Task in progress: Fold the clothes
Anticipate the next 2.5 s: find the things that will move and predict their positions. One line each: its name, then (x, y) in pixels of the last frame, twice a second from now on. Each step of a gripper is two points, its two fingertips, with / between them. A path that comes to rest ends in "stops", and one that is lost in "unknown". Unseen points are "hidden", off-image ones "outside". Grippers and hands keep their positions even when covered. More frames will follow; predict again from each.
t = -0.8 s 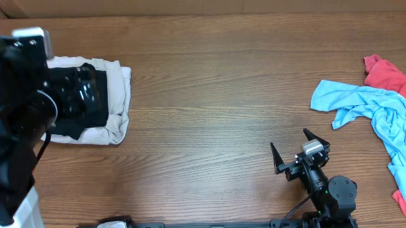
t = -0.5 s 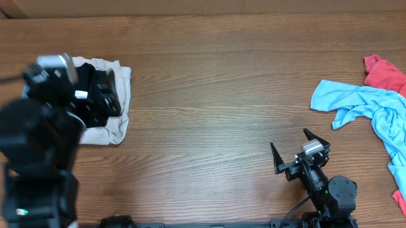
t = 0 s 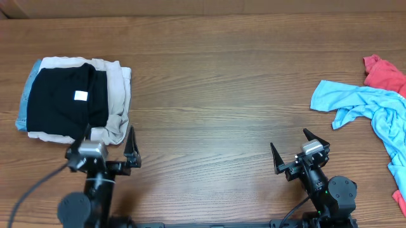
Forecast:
robot's left gripper: (90, 126)/(130, 127) (110, 131)/(144, 133) (113, 133)/(146, 135) (113, 133)/(146, 135) (121, 132)/(154, 137) (121, 132)/(154, 137)

